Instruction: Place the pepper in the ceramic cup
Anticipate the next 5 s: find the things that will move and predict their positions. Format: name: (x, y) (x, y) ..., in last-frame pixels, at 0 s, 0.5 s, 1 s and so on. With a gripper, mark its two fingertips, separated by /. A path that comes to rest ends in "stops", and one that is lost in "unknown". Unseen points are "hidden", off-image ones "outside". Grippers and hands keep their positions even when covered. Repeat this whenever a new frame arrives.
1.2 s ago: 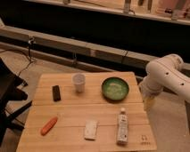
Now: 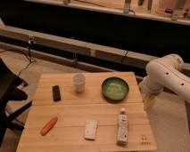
robot gripper: (147, 112)/(140, 92) (144, 112)/(138, 92) (142, 111)/(135, 92) (139, 111)/(132, 92) (136, 111)/(130, 91) (133, 111)/(127, 91) (130, 110)/(124, 91) (128, 110)/(122, 91) (124, 110)/(118, 91) (120, 111)/(111, 92) (115, 111)/(105, 93)

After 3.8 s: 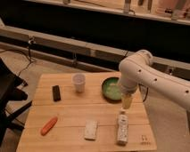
robot gripper: (126, 110)/(120, 91) (121, 110)/(114, 92) (117, 111)/(107, 93) (113, 111)/(101, 94) (108, 111)/(95, 95) (104, 112)/(88, 96) (99, 112)/(82, 97) (95, 112)/(75, 98) (90, 113)/(69, 99) (86, 113)/(63, 100) (81, 114)/(56, 101)

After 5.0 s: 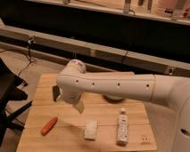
robot gripper: (81, 114)/(56, 101) (80, 115)/(55, 102) (78, 116)/(54, 104) (76, 117)/(53, 105) (75, 118)/(51, 107) (73, 120)/(50, 108) (72, 121)/(49, 109) (70, 122)/(48, 111) (68, 123)/(47, 112) (67, 124)/(46, 114) (65, 126)/(45, 115)

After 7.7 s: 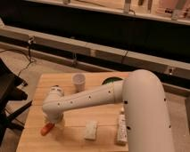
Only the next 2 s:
robot gripper: (61, 131)/(45, 121) (57, 130)/(48, 124) (53, 127)/(51, 126) (51, 127)/(40, 126) (50, 127)/(31, 126)

